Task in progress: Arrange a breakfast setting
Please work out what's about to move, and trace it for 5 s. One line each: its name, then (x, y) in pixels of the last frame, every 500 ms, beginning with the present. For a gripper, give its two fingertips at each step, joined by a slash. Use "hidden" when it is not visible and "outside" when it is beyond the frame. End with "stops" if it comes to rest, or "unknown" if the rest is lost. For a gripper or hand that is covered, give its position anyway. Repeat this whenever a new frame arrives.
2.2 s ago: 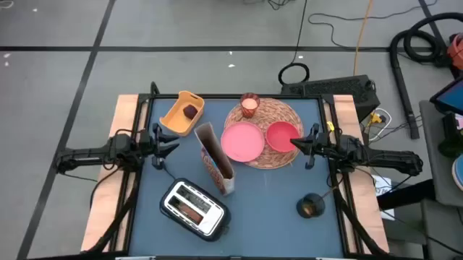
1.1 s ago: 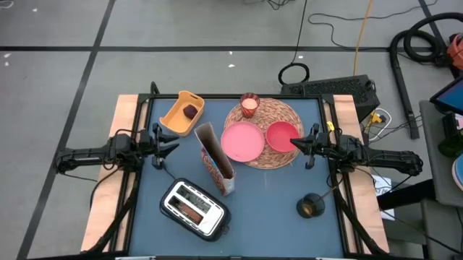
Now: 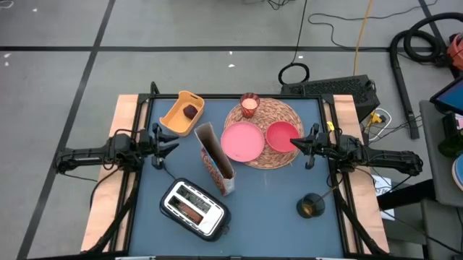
robot's left gripper: (179, 138)/(180, 145) (179, 138)/(180, 145) (179, 135)/(179, 146) (178, 131)/(179, 149) (170, 125)/(173, 145) (185, 127)/(188, 144) (200, 128)/(201, 145) (210, 138)/(206, 154) (211, 139)/(207, 155) (214, 139)/(210, 154) (215, 140)/(212, 156)

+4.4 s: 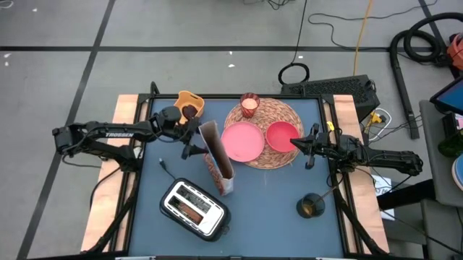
Cheerios cereal box: (216, 160) (217, 161) (218, 162) (227, 162) (236, 158) (239, 150) (239, 142) (235, 138) stops
robot's left gripper: (213, 137)/(210, 153) (215, 141)/(211, 157) (215, 142)/(212, 158) (215, 145)/(213, 155) (214, 149)/(214, 151) (215, 147)/(215, 148) (213, 143)/(213, 143) (210, 140)/(210, 140) stops
robot's right gripper: (289, 142)/(289, 142) (289, 142)/(289, 142) (289, 142)/(289, 142) (289, 142)/(289, 142) (289, 142)/(289, 142) (289, 142)/(289, 142) (289, 142)/(289, 142) (291, 140)/(291, 139) (296, 139)/(297, 129) (302, 135)/(300, 124) (282, 135)/(282, 122)

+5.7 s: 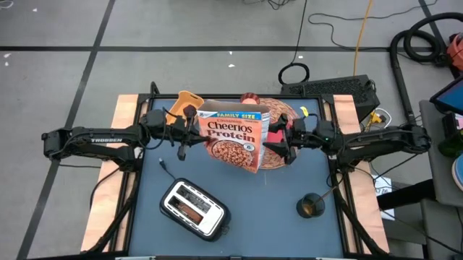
Cheerios cereal box: (234, 135) (234, 136) (234, 137) (236, 136) (241, 132) (251, 121) (257, 116) (263, 111) (266, 108) (265, 111) (266, 114)
robot's left gripper: (211, 138)/(211, 138) (211, 138)/(211, 138) (211, 138)/(211, 138) (211, 136)/(210, 139) (211, 132)/(210, 141) (211, 130)/(210, 140) (212, 131)/(210, 141) (218, 128)/(218, 141) (223, 120)/(225, 137) (236, 115)/(237, 133) (240, 114)/(241, 134)
robot's right gripper: (263, 142)/(260, 127) (253, 138)/(252, 126) (253, 130)/(253, 130) (255, 127)/(255, 127) (262, 122)/(262, 122) (278, 111)/(278, 111) (296, 106)/(296, 106) (294, 107)/(294, 107) (295, 106)/(295, 106) (293, 110)/(293, 110) (296, 116)/(296, 116)

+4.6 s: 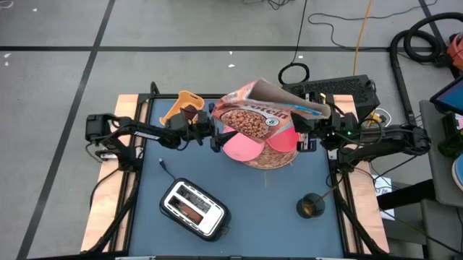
Cheerios cereal box: (265, 111) (266, 115) (265, 115) (264, 115) (265, 119) (264, 122) (261, 124) (260, 124) stops
robot's left gripper: (238, 113)/(240, 132) (240, 114)/(241, 134) (242, 120)/(241, 140) (243, 123)/(240, 143) (243, 123)/(240, 143) (243, 123)/(240, 143) (242, 124)/(239, 144) (240, 121)/(237, 142) (240, 123)/(238, 145) (240, 129)/(238, 144) (240, 129)/(239, 142)
robot's right gripper: (295, 112)/(295, 112) (296, 116)/(296, 116) (295, 116)/(295, 116) (293, 116)/(293, 116) (296, 117)/(296, 117) (294, 119)/(294, 119) (282, 122)/(282, 122) (279, 123)/(279, 123) (277, 123)/(277, 123) stops

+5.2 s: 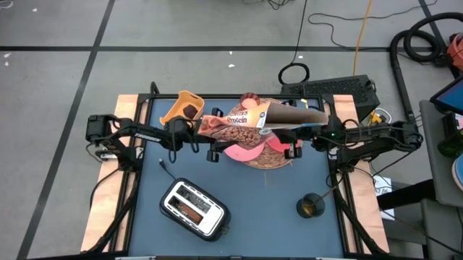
Cheerios cereal box: (258, 124) (258, 117) (258, 104) (256, 103) (253, 110) (250, 119) (251, 125) (251, 126) (251, 125) (253, 125) (256, 124)
robot's left gripper: (240, 129)/(239, 142) (238, 124)/(237, 137) (234, 116)/(233, 129) (232, 112)/(232, 124) (226, 116)/(226, 128) (221, 123)/(220, 134) (219, 127)/(219, 137) (218, 129)/(218, 139) (218, 124)/(217, 135) (218, 124)/(218, 134) (221, 124)/(221, 134)
robot's right gripper: (273, 127)/(272, 122) (272, 134)/(270, 121) (278, 126)/(280, 114) (278, 127)/(280, 115) (282, 134)/(283, 123) (287, 142)/(288, 131) (292, 144)/(294, 134) (293, 132)/(297, 122) (290, 126)/(295, 115) stops

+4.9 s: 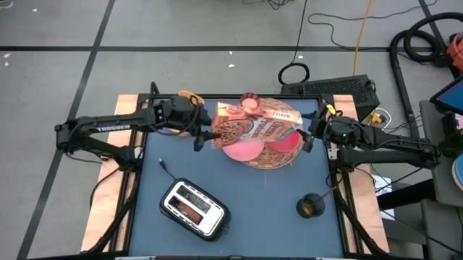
robot's left gripper: (220, 126)/(221, 135) (221, 121)/(222, 131) (221, 121)/(221, 131) (222, 121)/(222, 131) (223, 120)/(224, 130) (224, 119)/(225, 129) (225, 120)/(225, 128) (225, 118)/(225, 127) stops

